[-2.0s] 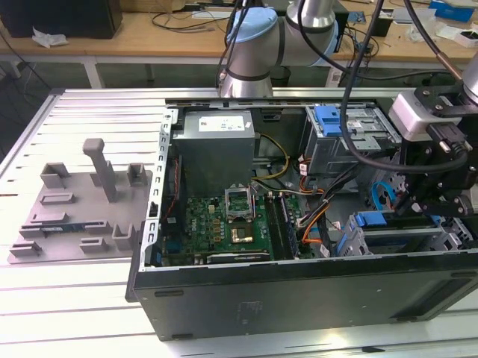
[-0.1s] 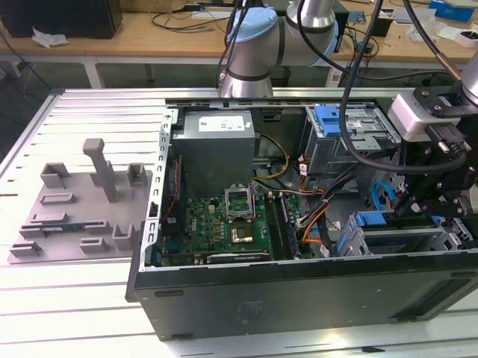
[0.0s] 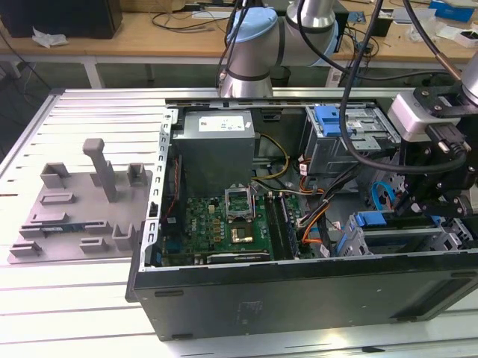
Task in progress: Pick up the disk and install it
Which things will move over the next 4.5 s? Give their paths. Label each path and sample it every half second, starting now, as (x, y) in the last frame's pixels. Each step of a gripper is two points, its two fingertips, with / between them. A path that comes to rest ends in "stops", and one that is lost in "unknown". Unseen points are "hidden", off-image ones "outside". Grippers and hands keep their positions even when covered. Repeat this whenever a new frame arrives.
gripper: (404, 208)/(406, 212) (403, 208)/(406, 212) (403, 208)/(406, 212) (403, 201)/(411, 214) (409, 191)/(417, 205) (416, 182)/(424, 195) (420, 175)/(429, 188) (420, 177)/(422, 181) stops

